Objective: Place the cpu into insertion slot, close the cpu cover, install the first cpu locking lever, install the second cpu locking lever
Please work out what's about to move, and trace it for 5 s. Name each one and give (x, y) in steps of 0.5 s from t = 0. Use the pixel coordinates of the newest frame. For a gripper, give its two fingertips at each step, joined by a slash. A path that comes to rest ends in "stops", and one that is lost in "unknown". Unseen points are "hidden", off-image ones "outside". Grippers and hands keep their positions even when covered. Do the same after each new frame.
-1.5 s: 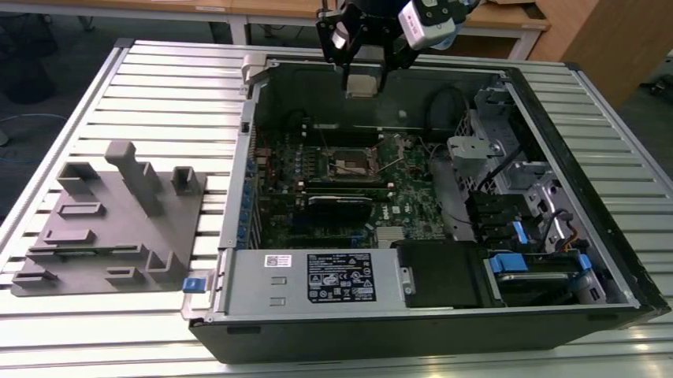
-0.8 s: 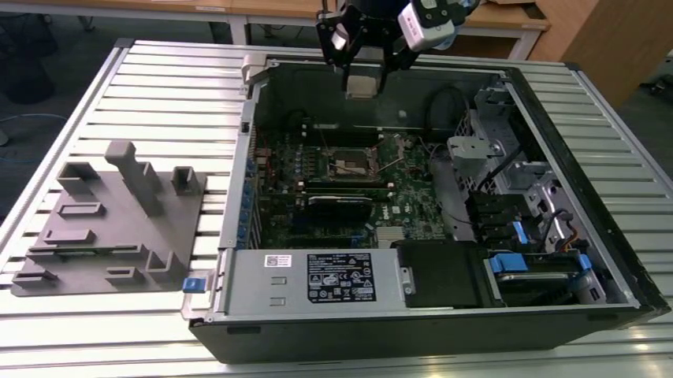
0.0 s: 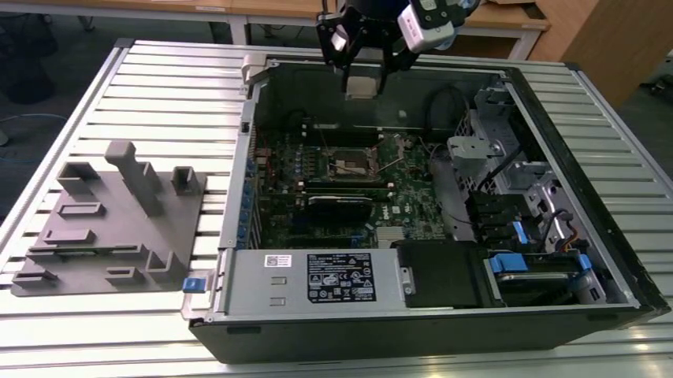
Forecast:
silver CPU: (362, 88) (361, 89) (361, 89) (361, 90) (361, 91) (359, 97) (358, 101) (358, 104) stops
gripper: (377, 101)/(347, 99) (377, 102)/(347, 101) (376, 102)/(347, 101) (376, 102)/(347, 101) (376, 104)/(347, 103) (375, 108)/(346, 107) (374, 113)/(346, 112) (373, 116)/(345, 115) stops

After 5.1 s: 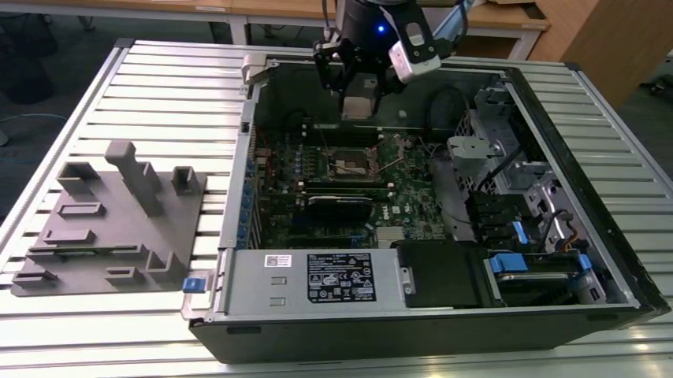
silver CPU: (356, 108) (356, 112) (356, 115) (355, 119) (354, 123) (354, 128) (353, 132) stops
gripper: (372, 119)/(344, 118) (372, 122)/(344, 121) (371, 126)/(343, 125) (370, 129)/(343, 128) (369, 133)/(342, 132) (368, 137)/(342, 136) (368, 140)/(341, 140) stops

